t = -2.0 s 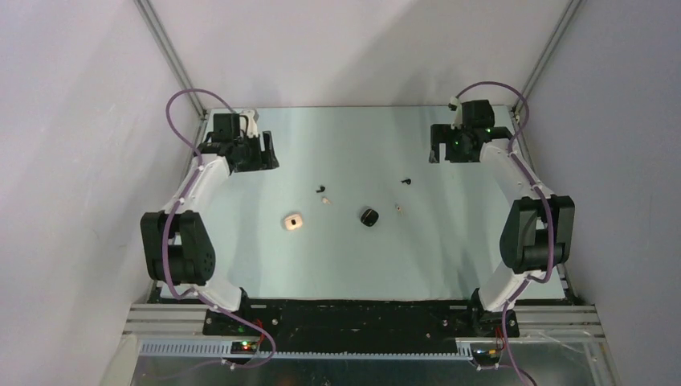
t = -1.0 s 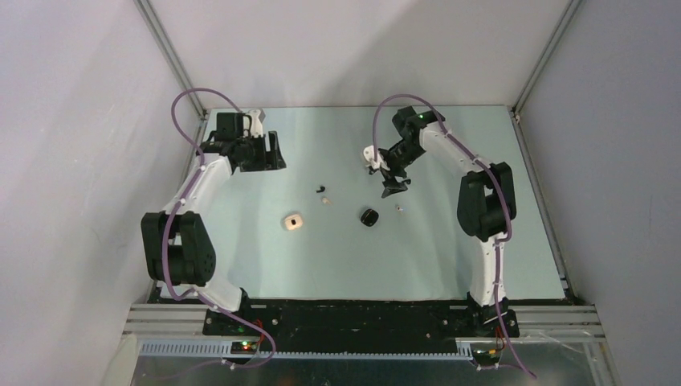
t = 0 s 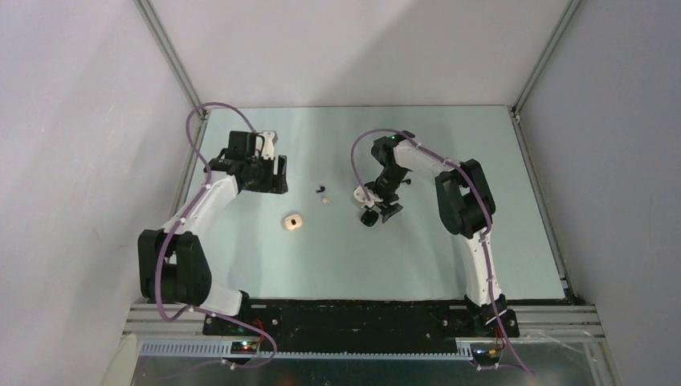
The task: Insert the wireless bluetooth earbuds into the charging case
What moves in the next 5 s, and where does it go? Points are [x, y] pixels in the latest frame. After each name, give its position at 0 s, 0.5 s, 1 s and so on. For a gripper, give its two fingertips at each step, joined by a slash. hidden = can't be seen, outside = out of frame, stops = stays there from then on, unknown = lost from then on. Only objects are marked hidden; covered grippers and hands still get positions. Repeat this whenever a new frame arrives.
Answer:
black charging case: [369, 218] [369, 218] [368, 202] [366, 163] [345, 102] [344, 98] [344, 98] [342, 116] [337, 126] stops
robot's left gripper: [265, 187]/[287, 189] [264, 186]/[287, 188] [267, 186]/[288, 188] [280, 129]/[302, 129] [324, 95]/[339, 103] [339, 96]/[346, 102] [346, 99]/[347, 100] [339, 122]/[340, 124] [334, 128]/[335, 130] [335, 129]/[335, 132] [335, 122]/[337, 131]
robot's right gripper: [382, 223]/[366, 209] [377, 228]/[362, 214] [375, 224]/[366, 214] [365, 171]/[366, 156] [342, 106]/[352, 90] [340, 106]/[349, 89] [341, 107]/[350, 89] [362, 101]/[370, 75] [345, 142]/[345, 124] [341, 139]/[341, 128] [340, 133]/[341, 126]

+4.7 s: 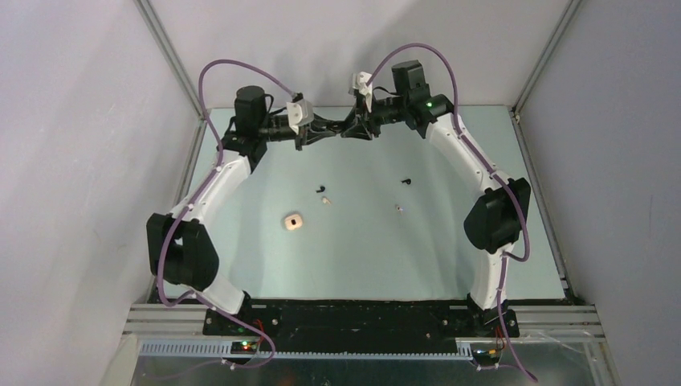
black charging case: [336, 127] [337, 125] [337, 124] [337, 125] [336, 126] [336, 124] [336, 122] [334, 122] [326, 127] [319, 131] [316, 130]
robot's left gripper: [336, 128]/[336, 131] [334, 121]/[337, 131] [336, 125]/[337, 129] [334, 128]/[335, 132] [336, 127]/[336, 132] [335, 127]/[336, 132] [335, 127]/[336, 132] [335, 127]/[335, 131] [323, 135]/[324, 138] [318, 137]/[320, 140] [315, 135]/[318, 137]
robot's right gripper: [340, 135]/[341, 127] [340, 133]/[340, 126] [341, 134]/[342, 125] [342, 126]/[345, 109] [339, 134]/[342, 118] [340, 121]/[345, 106] [341, 118]/[346, 103] [374, 123]/[381, 107] [403, 168]/[412, 164] [402, 171]/[412, 168] [407, 179]/[414, 178]

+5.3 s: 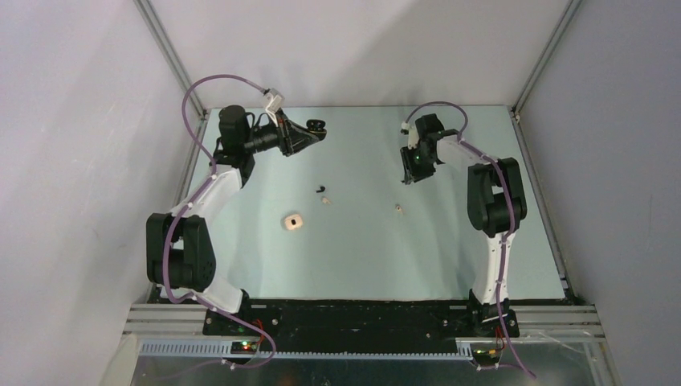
black charging case: [316, 129] [316, 129] [316, 129] [316, 129] [316, 129] [316, 129] [316, 129] [316, 129] [322, 126] [335, 114] [340, 120]
robot's left gripper: [315, 135]/[318, 137] [316, 135]/[318, 137] [315, 135]/[318, 137] [315, 135]/[318, 137] [315, 135]/[318, 137] [315, 135]/[318, 137] [316, 135]/[318, 137] [316, 135]/[318, 138] [318, 135]/[321, 138] [336, 116]/[339, 118] [342, 126]/[346, 130]
robot's right gripper: [407, 182]/[414, 181] [406, 181]/[413, 180] [405, 180]/[410, 180] [405, 180]/[409, 180] [405, 181]/[410, 180] [404, 181]/[410, 180] [405, 182]/[410, 181] [404, 182]/[407, 181] [400, 161]/[402, 159] [371, 98]/[373, 94] [352, 104]/[353, 100]

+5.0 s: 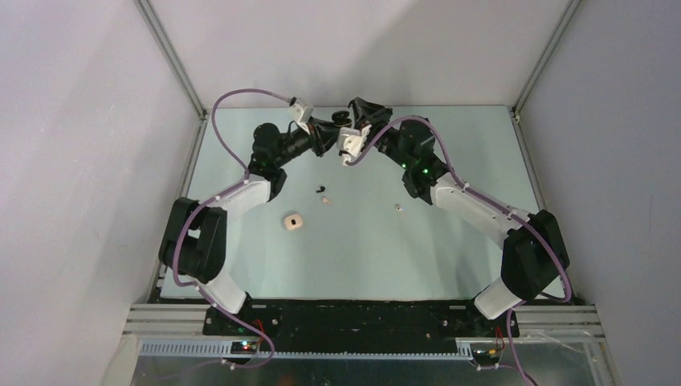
black charging case: [340, 119] [339, 122] [339, 124] [337, 126] [338, 126] [339, 126] [339, 128] [340, 130] [342, 132] stops
robot's left gripper: [342, 126]/[345, 129] [341, 125]/[344, 130] [340, 130]/[343, 135] [338, 130]/[342, 134] [339, 130]/[342, 134] [340, 130]/[343, 135] [341, 132]/[344, 137] [341, 135]/[344, 140] stops
robot's right gripper: [354, 103]/[355, 100] [343, 114]/[344, 111] [340, 118]/[341, 114] [339, 121]/[340, 117] [337, 123]/[337, 120] [337, 127]/[337, 124] [338, 131]/[338, 126] [342, 142]/[340, 132] [341, 145]/[340, 135] [344, 137]/[343, 126] [349, 147]/[347, 135]

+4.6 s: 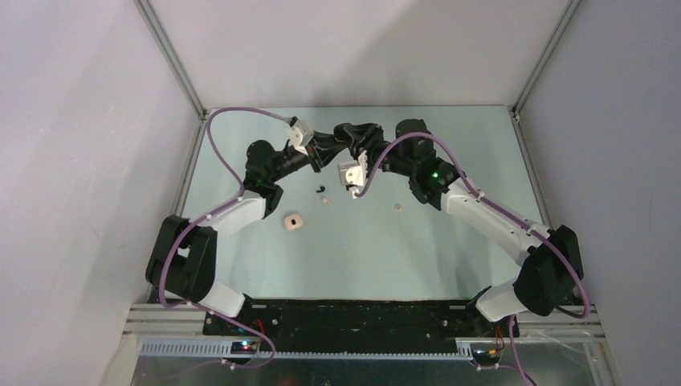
robot's left gripper: [344, 138]/[347, 143] [344, 139]/[347, 143] [347, 143]/[349, 148] [347, 144]/[350, 149] [348, 145]/[350, 150] [346, 144]/[348, 149] [345, 149]/[347, 154] [345, 159]/[347, 164] stops
robot's right gripper: [345, 139]/[344, 128] [349, 146]/[348, 134] [353, 141]/[353, 130] [353, 149]/[352, 138] [352, 148]/[352, 141] [350, 144]/[349, 139] [350, 152]/[348, 147] [354, 155]/[352, 151] stops

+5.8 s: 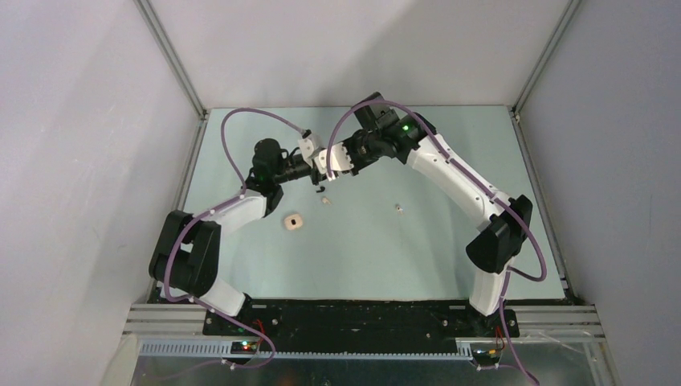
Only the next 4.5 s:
robot's left gripper: [346, 159]/[348, 164] [346, 159]/[348, 164] [348, 160]/[350, 165] [350, 161]/[351, 166] [338, 157]/[340, 161] [334, 164]/[335, 168] [332, 162]/[333, 167] [330, 159]/[332, 164] [331, 163]/[333, 168] [330, 165]/[332, 169]
robot's right gripper: [348, 158]/[346, 154] [347, 157]/[345, 153] [341, 154]/[338, 148] [340, 149]/[338, 144] [351, 147]/[350, 131] [337, 162]/[338, 146] [334, 165]/[335, 151] [334, 159]/[335, 146] [339, 135]/[342, 121] [337, 155]/[338, 139]

